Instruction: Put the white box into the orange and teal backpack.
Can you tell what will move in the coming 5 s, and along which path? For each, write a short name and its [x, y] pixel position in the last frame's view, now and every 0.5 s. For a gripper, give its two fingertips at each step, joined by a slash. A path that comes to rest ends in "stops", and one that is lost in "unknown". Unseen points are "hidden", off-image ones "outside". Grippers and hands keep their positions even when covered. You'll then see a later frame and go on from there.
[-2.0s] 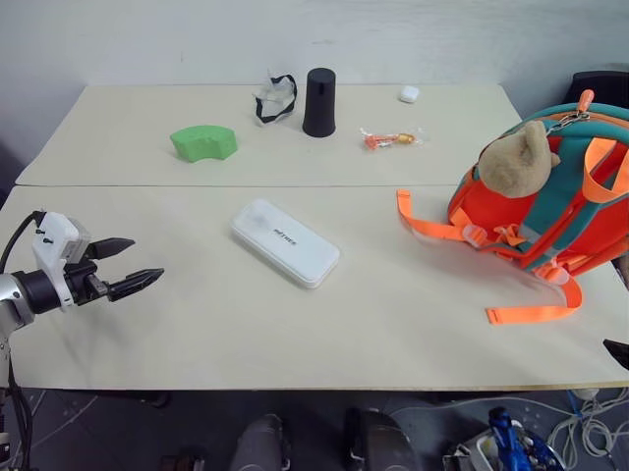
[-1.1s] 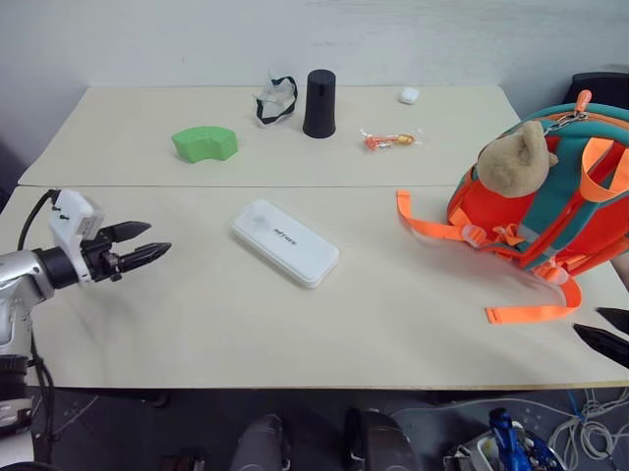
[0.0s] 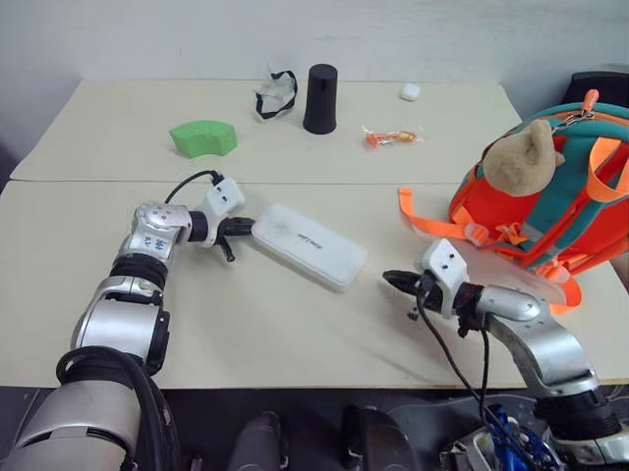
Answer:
white box: [310, 246] [333, 258] [333, 258] [338, 261] [339, 266] [342, 266] [343, 263] [345, 255] [334, 252] [329, 255] [325, 238]
left gripper: [258, 227]/[255, 223] [277, 267]/[274, 264] [246, 259]/[243, 256] [279, 244]/[277, 240] [266, 257]/[262, 253] [278, 257]/[272, 259] [319, 260]/[311, 264] [326, 254]/[318, 259] [311, 255]/[304, 260] [293, 265]/[286, 270] [291, 253]/[283, 258]
right gripper: [382, 276]/[385, 273] [394, 267]/[397, 265] [397, 265]/[400, 262] [396, 262]/[399, 259] [397, 259]/[400, 257] [398, 265]/[401, 262] [398, 265]/[401, 262] [397, 271]/[400, 268] [436, 285]/[443, 281] [535, 270]/[561, 262] [520, 233]/[549, 228]

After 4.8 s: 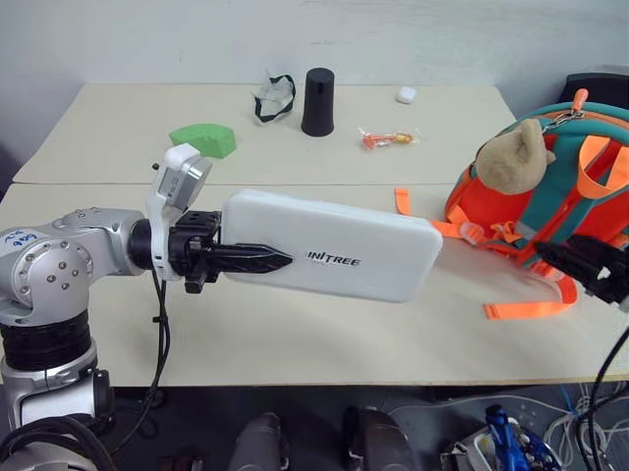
white box: [329, 245] [319, 227] [299, 197] [305, 172] [342, 199] [396, 229] hidden hidden hidden hidden hidden
orange and teal backpack: [553, 193] [548, 189] [541, 191] [507, 239] [491, 267] [492, 276] [487, 279] [475, 259] [467, 245] [463, 241] [459, 237]
beige plush keychain: [515, 161] [501, 144] [485, 146] [446, 223] [430, 259] [422, 275] [407, 291] [400, 269] [388, 244] [365, 228] [341, 212]
left gripper: [294, 260]/[286, 265] [287, 242]/[279, 248] [273, 212]/[267, 219] [280, 187]/[274, 195] [314, 213]/[308, 219] [381, 247]/[376, 248] [417, 266]/[418, 257] [380, 267]/[392, 228] [369, 265]/[378, 210] [352, 253]/[358, 211] [336, 240]/[339, 212]
right gripper: [533, 244]/[567, 238] [502, 216]/[523, 213] [475, 208]/[485, 208] [459, 299]/[468, 294] [449, 341]/[457, 334] [440, 357]/[448, 351] [430, 361]/[438, 356] [420, 330]/[428, 326] [417, 306]/[425, 303] [422, 296]/[430, 292] [427, 286]/[435, 282]

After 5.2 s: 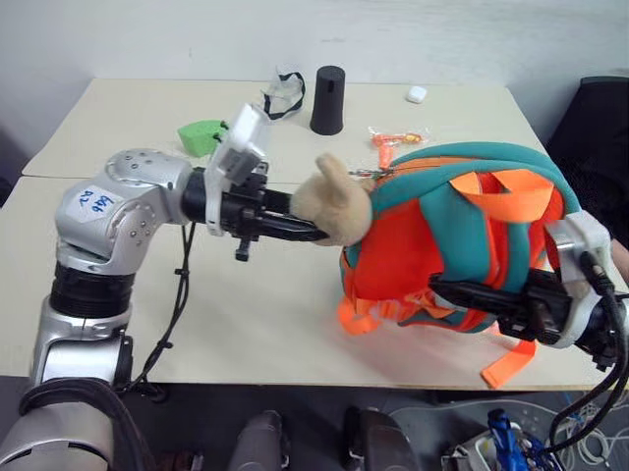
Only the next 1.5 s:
orange and teal backpack: [457, 235] [448, 232] [445, 233] [442, 241]
beige plush keychain: [332, 206] [317, 239] [315, 272] [304, 293]
left gripper: [329, 235]/[331, 212] [318, 264]/[321, 242] [317, 292]/[321, 273] [306, 313]/[313, 293]
right gripper: [429, 282]/[436, 278] [436, 282]/[444, 279] [438, 285]/[446, 281] [441, 303]/[449, 299]

